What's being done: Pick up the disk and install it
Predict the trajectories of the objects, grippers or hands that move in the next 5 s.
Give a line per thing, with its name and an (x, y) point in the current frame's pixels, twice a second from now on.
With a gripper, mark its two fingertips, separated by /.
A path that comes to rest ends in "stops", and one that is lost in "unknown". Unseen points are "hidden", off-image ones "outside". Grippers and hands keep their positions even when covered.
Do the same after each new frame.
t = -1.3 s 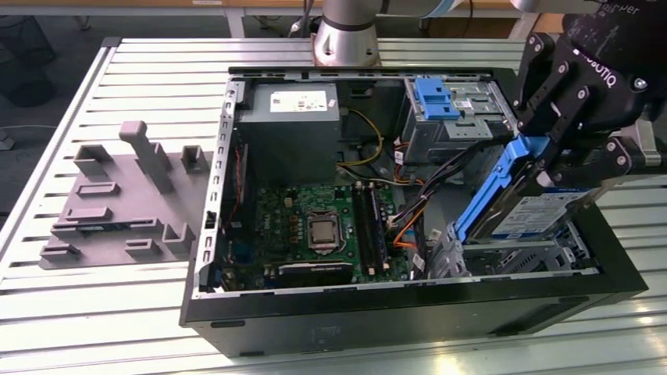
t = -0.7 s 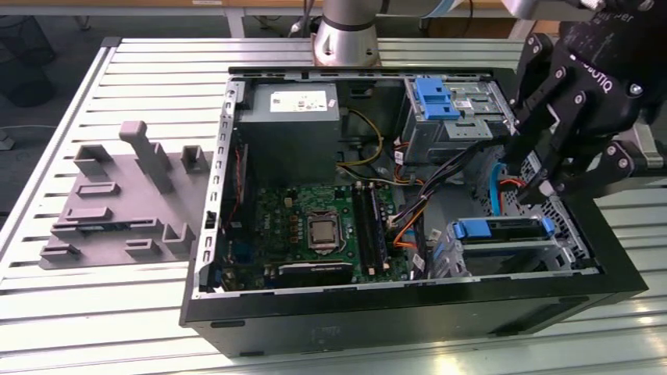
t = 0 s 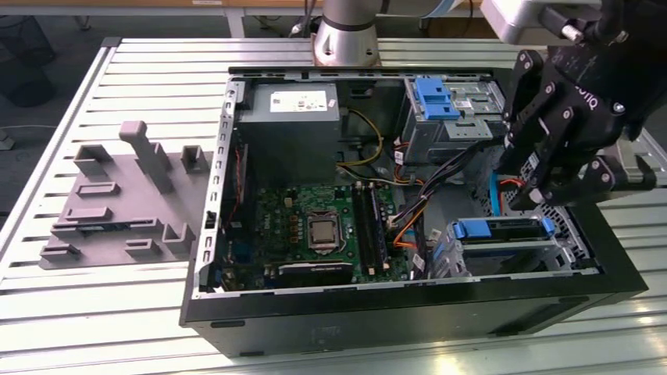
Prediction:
gripper: (506, 171)/(522, 206) (504, 185)/(513, 205) (504, 200)/(504, 201) (500, 205)/(500, 206) (498, 207)/(499, 208) (498, 208)/(498, 208) (498, 208)/(498, 208) (502, 207)/(502, 208) (516, 203)/(516, 204) (522, 201)/(522, 202) (523, 201)/(523, 201)

